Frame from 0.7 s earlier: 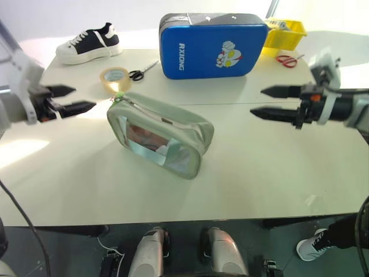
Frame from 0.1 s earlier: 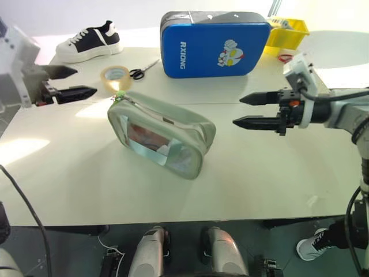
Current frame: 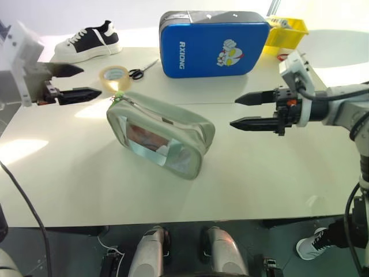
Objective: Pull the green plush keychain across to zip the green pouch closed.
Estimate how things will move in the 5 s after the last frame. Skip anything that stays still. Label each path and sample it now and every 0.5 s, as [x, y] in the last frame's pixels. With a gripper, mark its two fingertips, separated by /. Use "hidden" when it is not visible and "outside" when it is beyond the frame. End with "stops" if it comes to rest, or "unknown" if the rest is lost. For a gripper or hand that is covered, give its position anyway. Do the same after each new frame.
green zippered pouch: [161, 134] [161, 134] [161, 133] [160, 127] [159, 121] [157, 119] [156, 119] [157, 120] stops
green plush keychain: [118, 100] [118, 100] [118, 100] [114, 104] [109, 107] [107, 108] [106, 108] [108, 108] [110, 107] [110, 94] [123, 83]
left gripper: [84, 70]/[102, 92] [109, 75]/[117, 105] [129, 76]/[130, 114] [131, 71]/[133, 108] [133, 66]/[137, 102] [118, 65]/[126, 98] [83, 76]/[99, 99] [78, 95]/[96, 109] [100, 103]/[110, 110] [108, 90]/[110, 95] [116, 72]/[122, 81]
right gripper: [234, 101]/[229, 123] [201, 116]/[200, 139] [178, 130]/[176, 144] [182, 119]/[179, 131] [186, 109]/[183, 117] [191, 96]/[187, 109] [186, 92]/[183, 109] [173, 110]/[170, 119] [173, 110]/[171, 118] [174, 109]/[171, 116] [175, 107]/[172, 115]

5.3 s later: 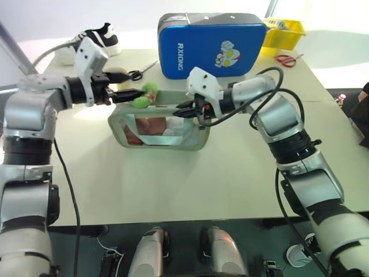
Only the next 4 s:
green zippered pouch: [159, 119] [159, 119] [160, 119] [163, 119] [166, 118] [167, 117] [170, 113] stops
green plush keychain: [145, 95] [143, 95] [142, 93] [144, 89] [147, 88] [161, 84] [225, 65] [220, 121] [215, 129]
left gripper: [132, 77]/[145, 92] [119, 99]/[131, 122] [121, 110]/[125, 119] [122, 111]/[126, 114] [125, 110]/[129, 113] [127, 110]/[131, 113] [130, 111]/[134, 114] stops
right gripper: [175, 107]/[172, 114] [175, 107]/[172, 114] [174, 103]/[171, 114] [170, 84]/[164, 108] [150, 72]/[137, 82] [162, 76]/[158, 80] [229, 59]/[228, 63] [223, 120]/[221, 125] [254, 103]/[235, 114]

